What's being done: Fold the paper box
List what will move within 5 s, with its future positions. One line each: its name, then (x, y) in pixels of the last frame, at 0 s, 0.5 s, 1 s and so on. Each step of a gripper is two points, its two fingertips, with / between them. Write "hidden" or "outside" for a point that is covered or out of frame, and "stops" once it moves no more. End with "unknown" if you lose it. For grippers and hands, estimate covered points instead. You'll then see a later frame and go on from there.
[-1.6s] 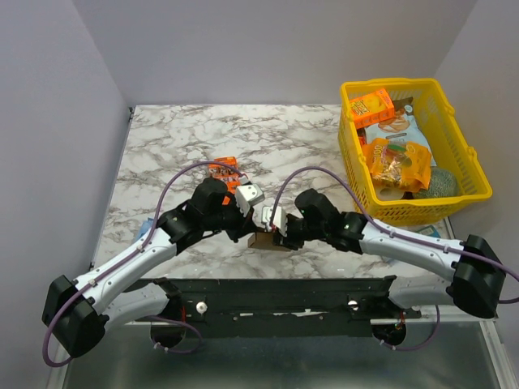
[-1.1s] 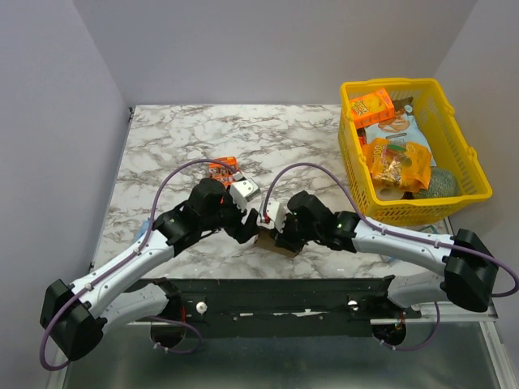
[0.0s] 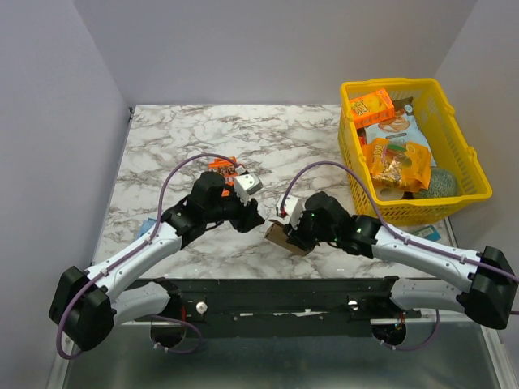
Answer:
robot's left gripper: (258, 211)/(265, 220) (266, 215)/(271, 223) (272, 219)/(275, 225) (274, 224)/(275, 225) (276, 228)/(276, 228) (276, 222)/(276, 222) (274, 221)/(274, 221) (275, 221)/(275, 221) (274, 221)/(274, 221) (277, 223)/(277, 223) (254, 216)/(270, 225)

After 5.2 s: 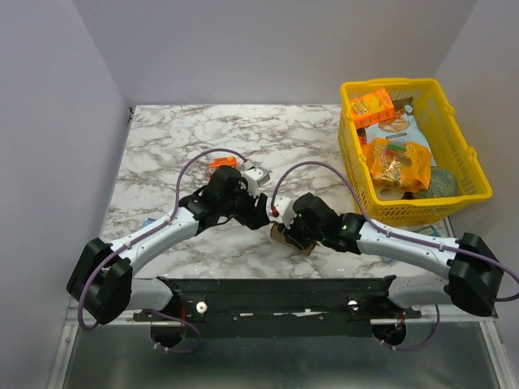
robot's left gripper: (259, 213)/(269, 221) (267, 219)/(274, 228) (271, 225)/(273, 228) (274, 230)/(274, 230) (277, 227)/(277, 227) (277, 225)/(277, 225) (275, 225)/(275, 225) (275, 225)/(275, 225) (272, 226)/(272, 226) (272, 226)/(272, 226) (267, 226)/(267, 226)

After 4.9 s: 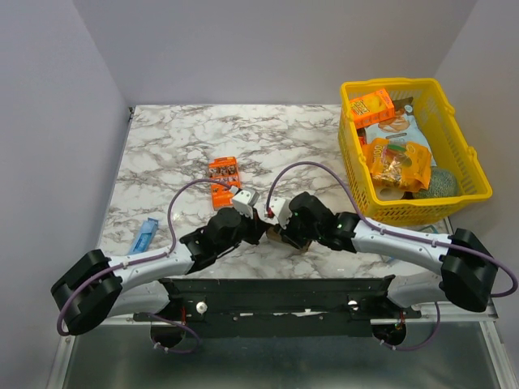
robot's left gripper: (268, 226)/(268, 226) (268, 224)/(268, 224) (268, 222)/(268, 222) (271, 219)/(271, 219) (272, 217)/(272, 217) stops
robot's right gripper: (284, 237)/(287, 231) (284, 236)/(287, 230) (286, 233)/(295, 220) (305, 219)/(318, 211) (315, 231)/(323, 227) (315, 232)/(320, 230) (315, 230)/(315, 230) (313, 228)/(313, 228) stops

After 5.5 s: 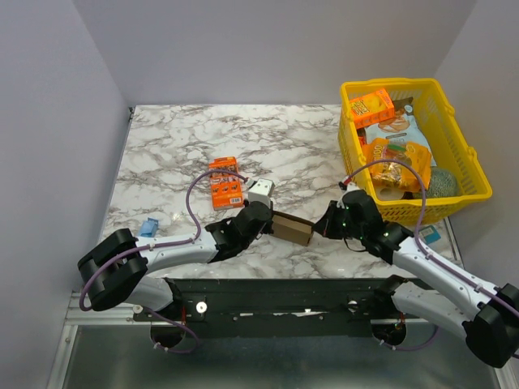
robot's right gripper: (313, 228)/(313, 228) (312, 231)/(312, 231) (309, 238)/(327, 237) (290, 231)/(308, 216) (282, 240)/(297, 220) (286, 235)/(294, 224) (290, 228)/(292, 226) (285, 236)/(297, 225) (295, 233)/(321, 228) (299, 223)/(308, 226) (312, 229)/(319, 230)

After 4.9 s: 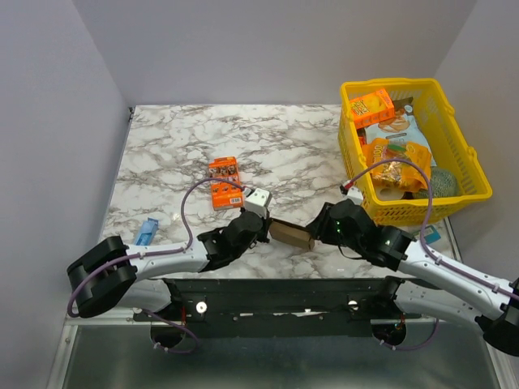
robot's left gripper: (271, 220)/(271, 220) (277, 222)/(277, 222) (278, 222)/(278, 222) (278, 222)/(278, 222) (278, 223)/(278, 223) (277, 223)/(277, 223) (273, 226)/(274, 226) (258, 229)/(277, 239) (253, 216)/(271, 218) (265, 218)/(282, 218) (272, 220)/(284, 219)
robot's right gripper: (307, 226)/(315, 228) (318, 235)/(323, 236) (317, 236)/(320, 237) (317, 237)/(319, 237) stops

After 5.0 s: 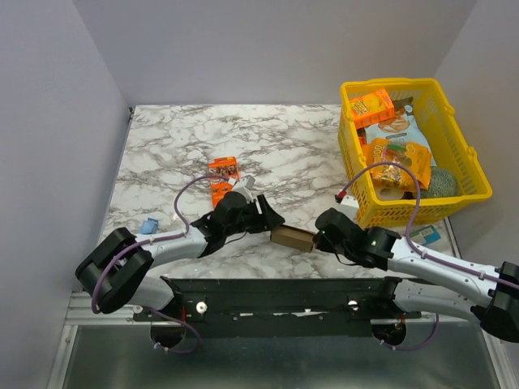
robot's left gripper: (272, 220)/(284, 219) (276, 221)/(282, 220) (273, 226)/(281, 227) (274, 227)/(280, 229) (276, 225)/(282, 226) stops
robot's right gripper: (315, 239)/(315, 239) (315, 239)/(315, 239) (315, 239)/(315, 239) (315, 239)/(315, 239) (315, 240)/(318, 241) (310, 243)/(324, 246) (306, 235)/(323, 242) stops

